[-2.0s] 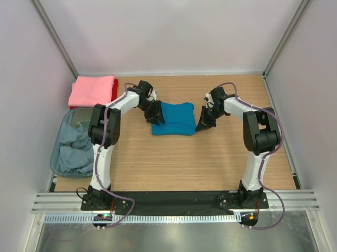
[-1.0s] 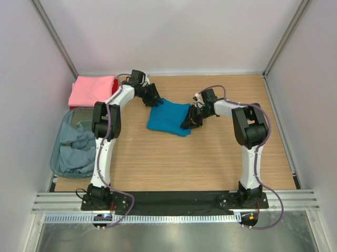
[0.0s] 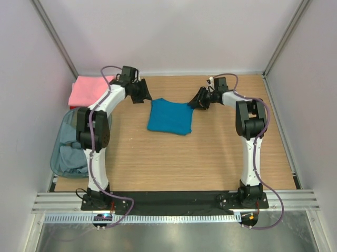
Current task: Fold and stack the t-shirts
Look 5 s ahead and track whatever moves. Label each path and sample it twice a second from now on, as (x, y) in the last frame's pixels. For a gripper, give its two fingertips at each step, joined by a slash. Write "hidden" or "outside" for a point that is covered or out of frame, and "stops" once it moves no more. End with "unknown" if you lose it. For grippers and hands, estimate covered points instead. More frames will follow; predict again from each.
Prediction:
folded blue t-shirt: (171, 117) (171, 117) (171, 117) (171, 117) (171, 117) (171, 117) (170, 117) (164, 113) (145, 102) (126, 90) (106, 82)
robot's left gripper: (145, 102)/(151, 99) (143, 122)/(150, 120) (147, 133)/(149, 132) (146, 113)/(153, 110) (150, 110)/(157, 107) (152, 108)/(158, 105) (158, 108)/(158, 108) (151, 100)/(151, 100) (130, 85)/(130, 85) (113, 64)/(113, 64) (93, 67)/(93, 67)
robot's right gripper: (188, 105)/(191, 108) (190, 100)/(197, 107) (189, 109)/(198, 115) (191, 116)/(201, 121) (191, 117)/(201, 123) (191, 119)/(201, 124) (192, 121)/(202, 127) (192, 118)/(202, 124) (192, 121)/(202, 127) (191, 124)/(200, 130) (188, 119)/(197, 126)

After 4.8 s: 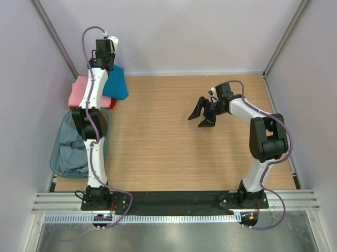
folded blue t-shirt: (113, 83) (97, 84) (93, 88) (92, 87) (91, 87) (90, 87) (90, 87) (91, 87) (94, 89) (95, 90) (96, 91)
robot's left gripper: (104, 65)/(104, 65) (73, 76)/(73, 76) (78, 77)/(78, 77) (94, 74)/(106, 75) (106, 79)/(117, 84) (110, 82)/(118, 86) (111, 88)/(117, 91) (113, 90)/(113, 91) (112, 92)/(113, 92) (111, 99)/(111, 99) (111, 94)/(117, 97)

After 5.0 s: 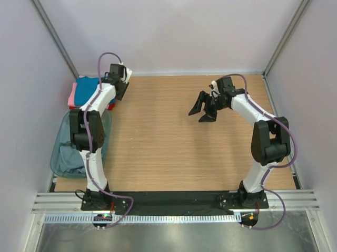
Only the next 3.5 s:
robot's left gripper: (111, 94)/(117, 97) (108, 88)/(108, 88) (112, 103)/(112, 103) (139, 104)/(141, 104) (154, 106)/(168, 102) stops
robot's right gripper: (189, 115)/(198, 121) (191, 110)/(200, 117) (191, 110)/(201, 116) (193, 105)/(206, 114) (201, 99)/(215, 107) (203, 100)/(217, 109) stops

